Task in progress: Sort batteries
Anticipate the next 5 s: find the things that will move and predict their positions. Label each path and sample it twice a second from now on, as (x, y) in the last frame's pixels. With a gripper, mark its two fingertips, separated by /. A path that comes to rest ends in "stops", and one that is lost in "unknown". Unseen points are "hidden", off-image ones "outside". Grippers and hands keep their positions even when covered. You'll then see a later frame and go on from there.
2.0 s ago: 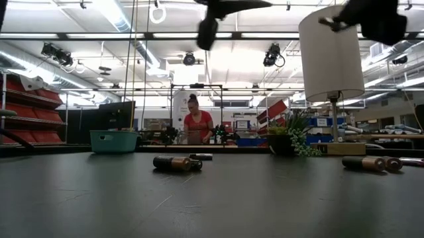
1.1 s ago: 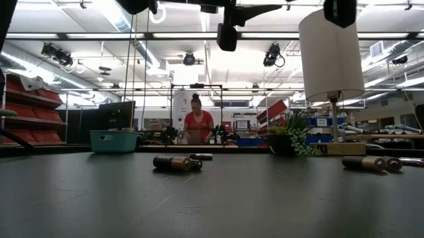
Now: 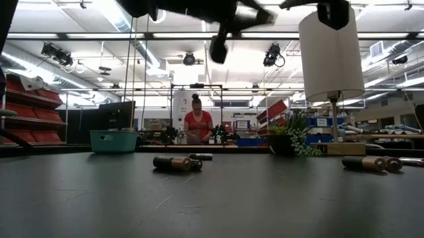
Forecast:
slim black and silver battery: (286, 5) (223, 46) (159, 88) (121, 112) hidden hidden hidden hidden hidden hidden hidden
left gripper: (275, 21)/(275, 16) (215, 57)/(216, 53) (156, 92)/(158, 91) (118, 115)/(122, 115) (113, 120)/(121, 119) (109, 124)/(120, 124) (121, 113)/(132, 111) (159, 78)/(166, 74) (183, 57)/(186, 52) stops
right gripper: (282, 8)/(284, 2) (295, 25)/(295, 18) (308, 42)/(306, 35) (312, 54)/(310, 46) (304, 57)/(300, 49) (295, 60)/(291, 52) (317, 73)/(313, 67) (384, 100)/(382, 100) (423, 116)/(423, 119) outside outside

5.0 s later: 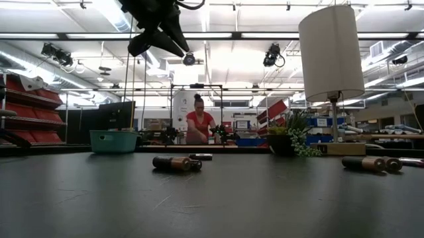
slim black and silver battery: hidden hidden hidden (346, 55) (290, 21) (274, 26) (255, 46) (206, 71) (153, 71) hidden hidden
left gripper: (184, 56)/(189, 52) (185, 56)/(190, 51) (202, 50)/(207, 42) (234, 40)/(240, 26) (273, 33)/(277, 11) (272, 36)/(273, 21) (260, 52)/(261, 44) (207, 73)/(211, 70) (138, 94)/(144, 93) (110, 134)/(123, 133) (118, 126)/(129, 125)
right gripper: outside (423, 139)/(423, 139) (400, 109)/(401, 106) (354, 61)/(356, 54) (298, 27)/(295, 17) (282, 30)/(280, 22) (275, 39)/(274, 33) (283, 45)/(281, 39) (285, 38)/(284, 31) (281, 39)/(280, 33) (282, 46)/(280, 41)

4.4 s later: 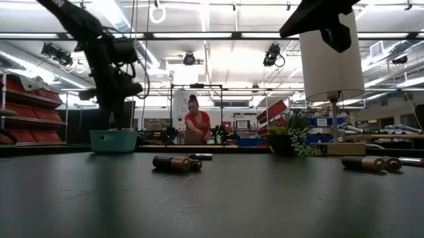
black and copper battery: (172, 163) (172, 163) (172, 163) (172, 163) (172, 163) (172, 163) (172, 163) (172, 163) (170, 163) (168, 164) (125, 117)
left gripper: (108, 136)/(121, 135) (116, 128)/(128, 127) (124, 120)/(134, 119) (132, 112)/(141, 110) (175, 85)/(180, 81) (187, 69)/(195, 63) (147, 58)/(168, 51) (151, 139)/(167, 143) (153, 163)/(168, 162) (156, 172)/(168, 168) (115, 125)/(126, 121)
right gripper: (281, 38)/(280, 31) (282, 45)/(280, 39) (283, 51)/(280, 47) (284, 58)/(280, 56) (358, 96)/(354, 91) (385, 107)/(379, 104) (363, 96)/(358, 92) (353, 87)/(350, 67) (353, 86)/(350, 67) (353, 85)/(350, 67) (348, 85)/(346, 68)

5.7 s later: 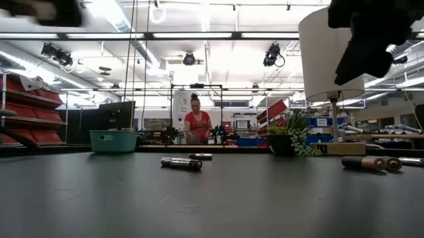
slim black and silver battery: (201, 157) (201, 157) (201, 157) (201, 157) (201, 157) (201, 157) (201, 157) (201, 157) (206, 157) (193, 134) (172, 100)
left gripper: (17, 16)/(30, 10) outside outside outside (118, 63)/(125, 46) (168, 91)/(174, 86) (187, 130)/(191, 128) (196, 151)/(199, 148) (199, 158)/(201, 155) (187, 137)/(189, 134) (166, 101)/(169, 99)
right gripper: (337, 85)/(336, 72) (317, 86)/(315, 75) (312, 81)/(310, 69) (309, 68)/(307, 57) (305, 56)/(305, 44) (310, 46)/(310, 33) (313, 41)/(313, 28) (314, 41)/(313, 28) (312, 40)/(311, 27) (307, 43)/(305, 31) (299, 48)/(298, 38)

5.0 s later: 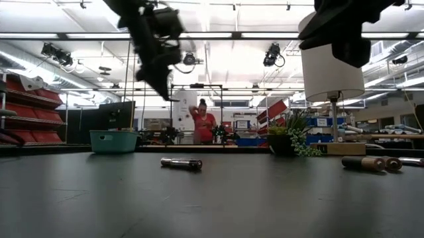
left gripper: (166, 101)/(169, 99) (137, 118)/(142, 117) (109, 136)/(115, 136) (107, 137)/(120, 136) (120, 119)/(133, 118) (148, 98)/(158, 95) (179, 83)/(188, 76) (209, 69)/(219, 58) (211, 65)/(221, 55) stops
right gripper: (299, 48)/(298, 38) (288, 48)/(287, 38) (277, 47)/(275, 38) (276, 43)/(274, 33) (283, 49)/(280, 40) (309, 70)/(316, 65) (346, 98)/(370, 98) (383, 126)/(423, 132) (346, 134)/(389, 137) (333, 148)/(376, 155) (343, 162)/(387, 172)

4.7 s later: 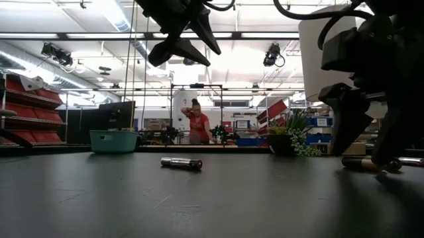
black and copper battery: (364, 163) (370, 164) (374, 164) (369, 154) (338, 98) (293, 34) (276, 21) (270, 17) (233, 20) (170, 25) (132, 28)
black and copper battery: (383, 163) (384, 163) (386, 163) (389, 163) (401, 163) (408, 164) stops
left gripper: (210, 65)/(221, 55) (210, 65)/(221, 54) (210, 65)/(221, 54) (210, 65)/(221, 54) (216, 58)/(226, 45) (239, 34)/(248, 16) (260, 30)/(265, 10) (276, 25)/(277, 9) (240, 26)/(243, 13) (170, 30)/(179, 20) (85, 23)/(95, 16)
right gripper: (334, 156)/(378, 165) (348, 166)/(394, 176) (350, 167)/(392, 175) (348, 158)/(387, 162) (328, 106)/(349, 93) (287, 41)/(297, 25) (272, 30)/(279, 12) (266, 26)/(272, 7) (277, 37)/(282, 18) (294, 57)/(298, 36) (305, 69)/(306, 48)

